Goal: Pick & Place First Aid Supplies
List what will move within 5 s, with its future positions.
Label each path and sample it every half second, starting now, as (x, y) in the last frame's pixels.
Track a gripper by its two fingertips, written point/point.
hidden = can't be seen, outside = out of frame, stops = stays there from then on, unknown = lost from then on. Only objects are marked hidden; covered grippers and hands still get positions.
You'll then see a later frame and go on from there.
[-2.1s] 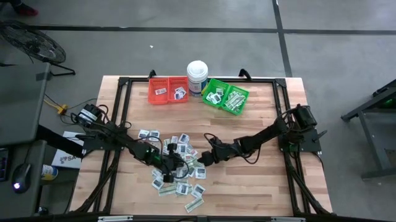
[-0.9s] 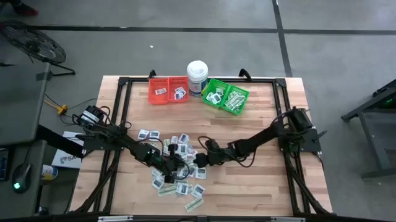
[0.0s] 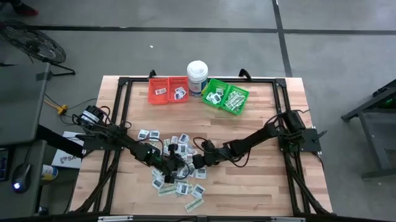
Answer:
green-and-white wrapped bandage: (196, 164) (196, 164) (195, 165) (211, 138) (228, 112) (235, 101) (234, 103) (235, 104) (236, 104) (236, 104) hidden
robot's left gripper: (183, 165)/(183, 165) (183, 166)/(183, 166) (183, 161)/(181, 168) (175, 138)/(175, 146) (169, 119)/(171, 128) (173, 109)/(175, 117) (173, 104)/(175, 112) (172, 103)/(175, 111) (172, 103)/(174, 111) (173, 106)/(175, 114) (172, 119)/(173, 127)
robot's right gripper: (192, 163)/(194, 162) (193, 163)/(193, 163) (193, 164)/(193, 164) (198, 145)/(198, 145) (229, 107)/(229, 107) (239, 96)/(239, 96) (235, 96)/(235, 96) (235, 97)/(236, 95) (237, 92)/(240, 89) (238, 94)/(241, 90) (227, 121)/(227, 114)

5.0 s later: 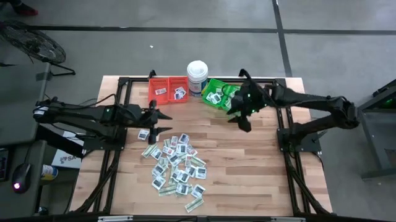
green-and-white wrapped bandage: (197, 162) (197, 162) (197, 162) (197, 162) (198, 160) (198, 158) (200, 156) (202, 155) hidden hidden (238, 102)
robot's left gripper: (172, 119)/(173, 127) (163, 126)/(162, 134) (161, 130)/(160, 139) (160, 130)/(160, 139) (160, 131)/(160, 140) (160, 131)/(160, 140) (160, 131)/(159, 140) (160, 131)/(159, 140) (161, 131)/(160, 140) stops
robot's right gripper: (227, 121)/(227, 114) (209, 147)/(209, 139) (201, 164)/(202, 156) (199, 164)/(201, 157) (207, 161)/(208, 154) (209, 163)/(210, 156) (210, 160)/(211, 156) (212, 158)/(212, 158) (222, 151)/(222, 151) (240, 126)/(240, 126) (245, 101)/(245, 101)

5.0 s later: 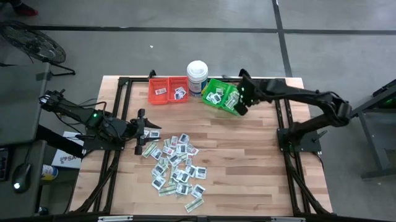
robot's left gripper: (161, 128)/(161, 137) (161, 126)/(162, 135) (160, 118)/(162, 127) (160, 119)/(162, 128) (162, 128)/(161, 137) (162, 130)/(161, 139) (159, 127)/(158, 136) (157, 124)/(157, 133) (156, 120)/(157, 129) stops
robot's right gripper: (245, 101)/(245, 101) (241, 98)/(241, 98) (242, 95)/(242, 95) (240, 97)/(241, 96) (240, 101)/(244, 98) (230, 116)/(234, 111) (212, 134)/(215, 128) (199, 147)/(200, 141) (193, 141)/(193, 135) (187, 138)/(188, 131) (185, 141)/(185, 134)

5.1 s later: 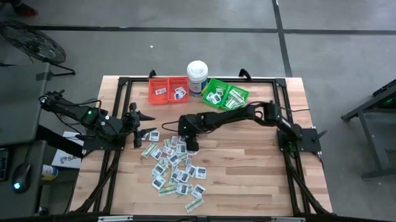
small white medicine packet: (184, 139) (187, 139) (189, 138) (191, 136) (187, 127) (181, 112) (181, 112) (180, 111) (181, 111) (183, 108) (183, 96)
robot's left gripper: (155, 119)/(157, 127) (155, 120)/(156, 129) (155, 120)/(156, 129) (155, 121)/(156, 130) (163, 122)/(164, 131) (172, 117)/(176, 125) (178, 109)/(183, 117) (180, 107)/(183, 112) (181, 109)/(181, 110) (181, 109)/(181, 109) (181, 97)/(181, 97)
robot's right gripper: (185, 140)/(185, 134) (195, 140)/(195, 134) (194, 140)/(195, 138) (194, 134)/(194, 134) (189, 124)/(189, 124) (182, 110)/(182, 110) (183, 110)/(183, 110) (183, 111)/(183, 111) (182, 112)/(182, 112) (186, 113)/(188, 107) (213, 97)/(217, 88)

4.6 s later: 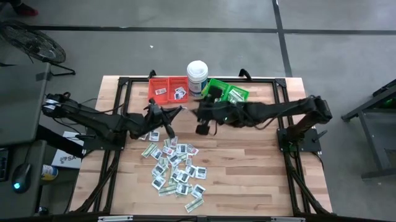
small white medicine packet: (184, 107) (181, 94) (176, 88) (179, 88) (178, 91) (177, 93) stops
robot's left gripper: (181, 107)/(181, 107) (179, 94)/(179, 94) (175, 83)/(175, 83) (178, 83)/(178, 83) (177, 88)/(177, 88) (177, 86)/(179, 89) (173, 80)/(175, 83) (162, 107)/(164, 111) (160, 119)/(163, 122) (150, 129)/(153, 132) (148, 128)/(152, 130)
robot's right gripper: (190, 109)/(193, 101) (218, 94)/(222, 86) (229, 84)/(234, 78) (235, 74)/(241, 69) (237, 72)/(243, 67) (236, 73)/(242, 68) (229, 81)/(233, 74) (226, 86)/(229, 79) stops

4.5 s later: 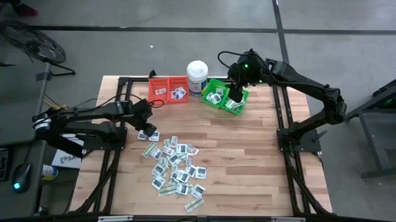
square white-and-blue wipe packet: (154, 136) (154, 136) (154, 136) (155, 136) (156, 137) (159, 134) (172, 119) (181, 105) (184, 95) stops
robot's left gripper: (150, 129)/(153, 132) (148, 128)/(152, 130) (151, 129)/(154, 132) (152, 131)/(156, 134) (153, 132)/(155, 133) (154, 132)/(154, 132) (167, 119)/(167, 119) (177, 101)/(177, 101) (179, 92)/(179, 92) stops
robot's right gripper: (225, 86)/(228, 79) (225, 86)/(228, 79) (225, 86)/(228, 79) (225, 86)/(228, 79) (225, 86)/(228, 79) (227, 86)/(230, 79) (216, 105)/(217, 98) (205, 107)/(205, 100) (200, 101)/(200, 94) (191, 97)/(191, 91) (186, 98)/(187, 92)

